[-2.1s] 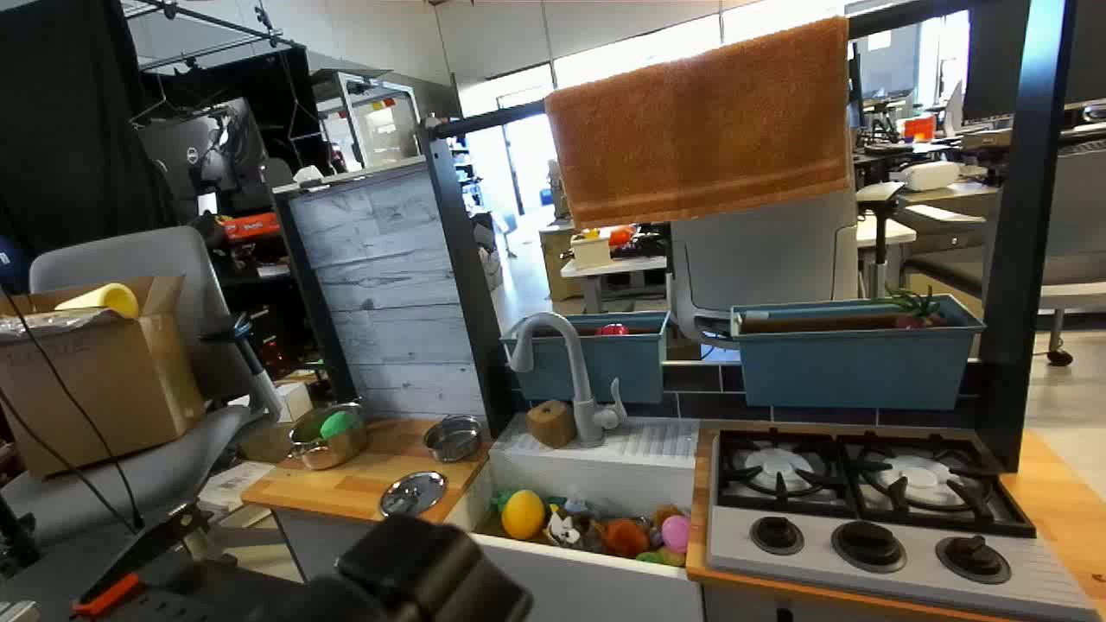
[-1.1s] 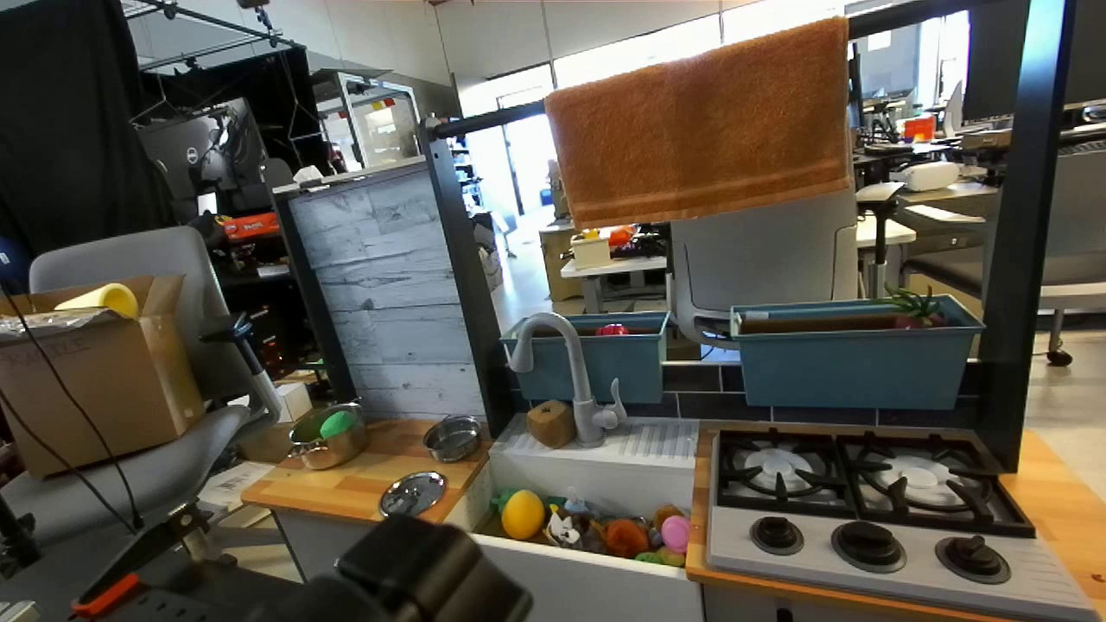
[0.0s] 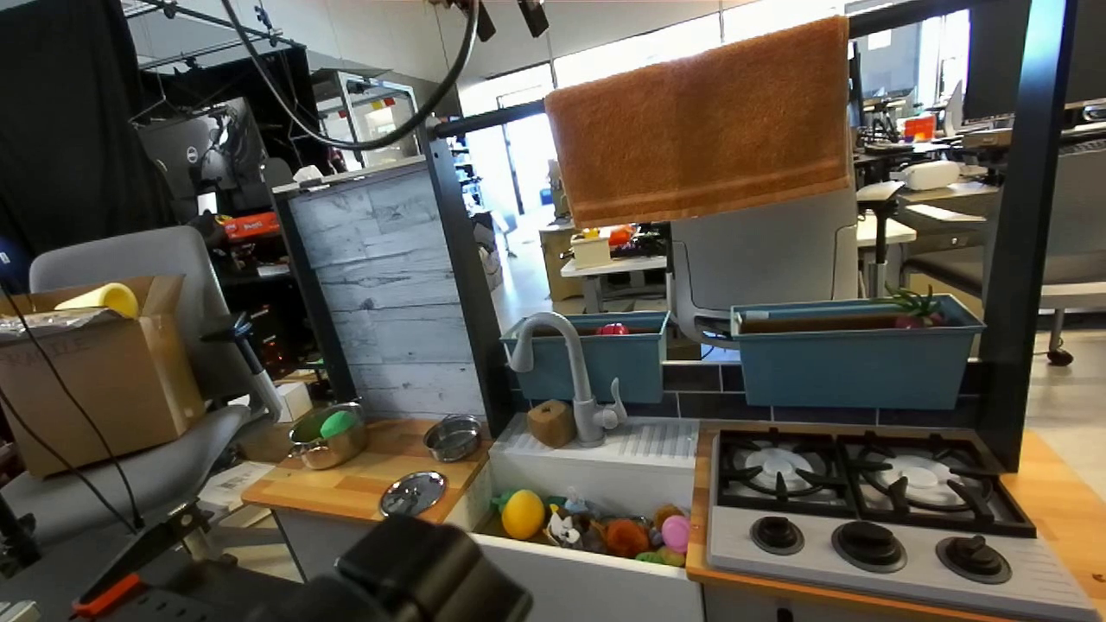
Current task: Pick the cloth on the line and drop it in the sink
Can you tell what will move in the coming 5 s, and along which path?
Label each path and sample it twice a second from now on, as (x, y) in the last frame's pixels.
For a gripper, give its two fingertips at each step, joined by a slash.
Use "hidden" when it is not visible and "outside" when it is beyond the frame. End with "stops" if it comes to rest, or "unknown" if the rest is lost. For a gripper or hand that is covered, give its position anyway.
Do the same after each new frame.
gripper: (541, 34)/(493, 39) (590, 56)/(547, 58) (606, 63)/(564, 65) (605, 78)/(565, 82) (604, 86)/(579, 89) (595, 79)/(593, 79) (586, 56)/(584, 57) (579, 57)/(554, 64) (593, 74)/(553, 83) (598, 84)/(558, 92) (591, 89)/(568, 93)

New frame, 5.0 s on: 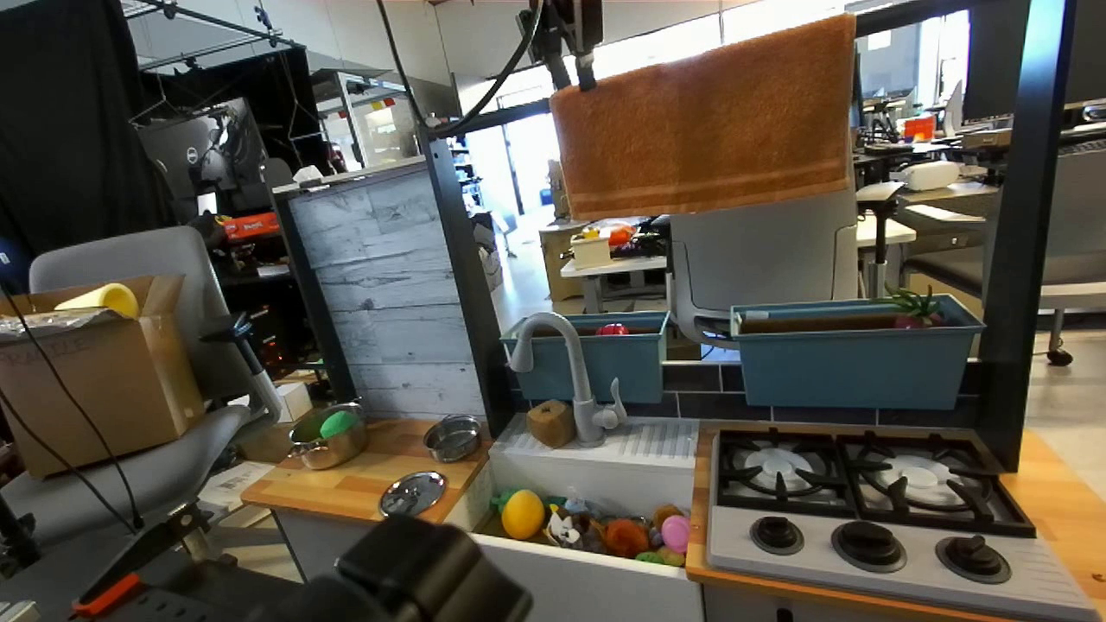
orange towel: (709, 123) (715, 121) (714, 120) (712, 120) (710, 119) (666, 103) (622, 86) (585, 116) (548, 146) (523, 178) (547, 219)
gripper: (591, 89)/(568, 93) (592, 86)/(574, 89) (610, 82)/(572, 87) (605, 91)/(585, 93) (596, 94)/(594, 95) (589, 74)/(587, 74) outside outside outside (491, 61)/(488, 61) (529, 107)/(527, 107)

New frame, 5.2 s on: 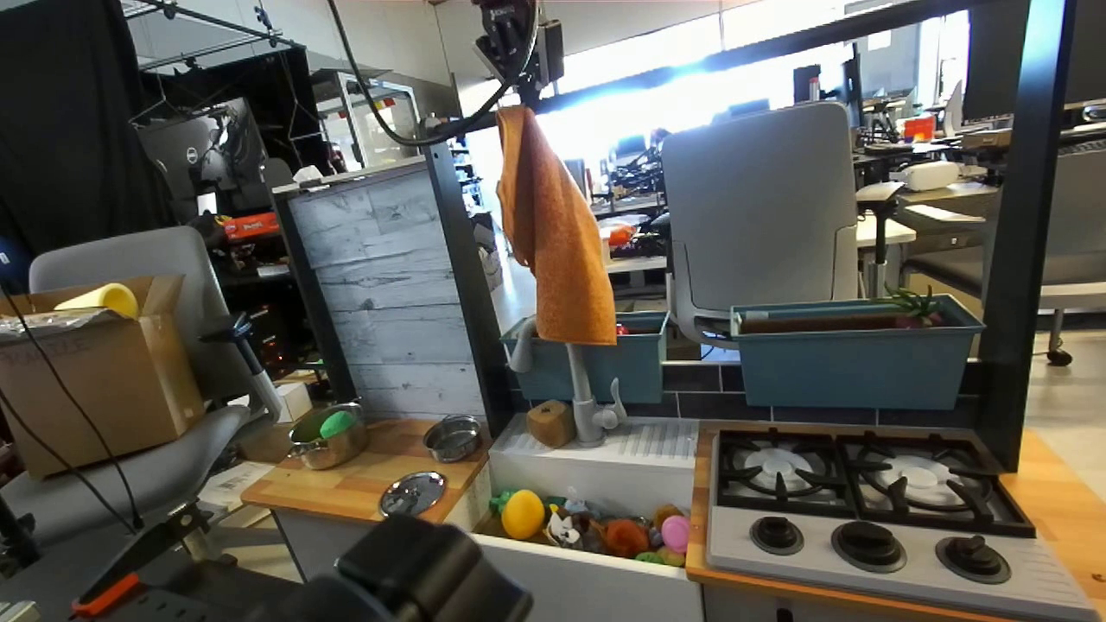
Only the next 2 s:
orange towel: (556, 235) (562, 333) (563, 477) (563, 496) (563, 496)
gripper: (536, 114)/(534, 114) (547, 118)/(532, 120) (559, 101)/(519, 109) (536, 96)/(489, 109) (521, 95)/(472, 112)

